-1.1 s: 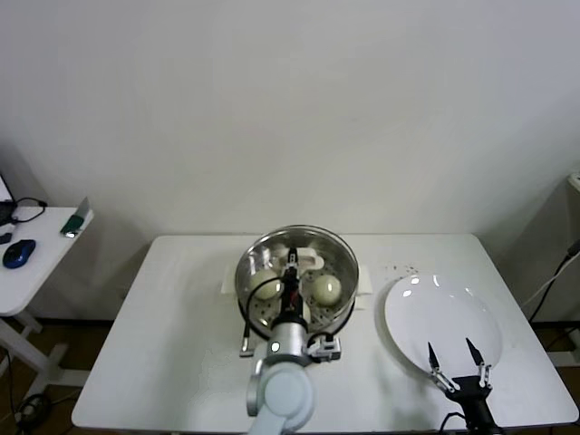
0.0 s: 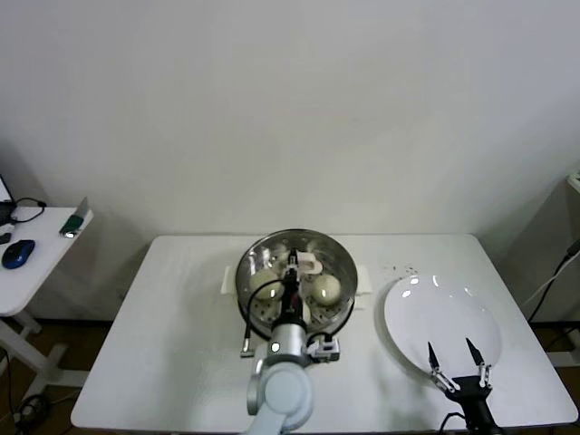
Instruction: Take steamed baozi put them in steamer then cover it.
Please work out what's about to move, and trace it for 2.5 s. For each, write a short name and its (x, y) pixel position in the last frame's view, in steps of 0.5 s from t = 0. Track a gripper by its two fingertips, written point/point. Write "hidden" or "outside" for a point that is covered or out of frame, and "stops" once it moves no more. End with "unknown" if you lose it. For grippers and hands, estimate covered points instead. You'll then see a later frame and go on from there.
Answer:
robot's left gripper: (297, 251)/(298, 254) (300, 246)/(305, 265) (261, 243)/(284, 268) (160, 277)/(201, 292) (125, 317)/(169, 320) (129, 325)/(171, 325)
robot's right gripper: (467, 340)/(429, 343) (465, 341)/(427, 345) (465, 339)/(426, 342) (464, 327)/(425, 328) stops

